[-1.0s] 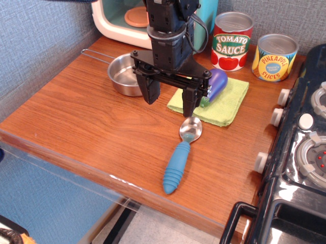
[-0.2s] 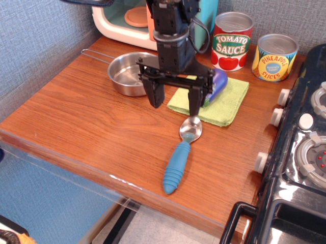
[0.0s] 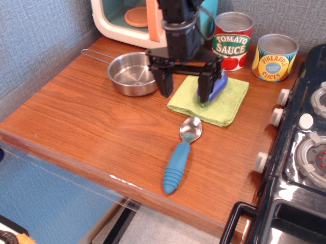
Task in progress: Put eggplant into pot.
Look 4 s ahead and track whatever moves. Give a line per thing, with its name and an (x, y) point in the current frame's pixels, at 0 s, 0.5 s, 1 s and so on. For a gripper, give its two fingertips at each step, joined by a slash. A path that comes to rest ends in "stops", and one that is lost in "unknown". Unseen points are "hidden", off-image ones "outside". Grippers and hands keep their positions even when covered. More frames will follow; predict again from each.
purple toy eggplant: (212, 87) (211, 87) (209, 86) (204, 78) (178, 53) (155, 61) (132, 69) (135, 71) (136, 72)
black robot gripper: (167, 97)/(204, 103) (180, 88)/(216, 92) (189, 96)/(223, 101) (189, 87)/(216, 91) (164, 62)/(192, 63) (141, 61)/(171, 63) (119, 60)/(151, 63) (129, 63)/(162, 67) (143, 64)/(177, 71)

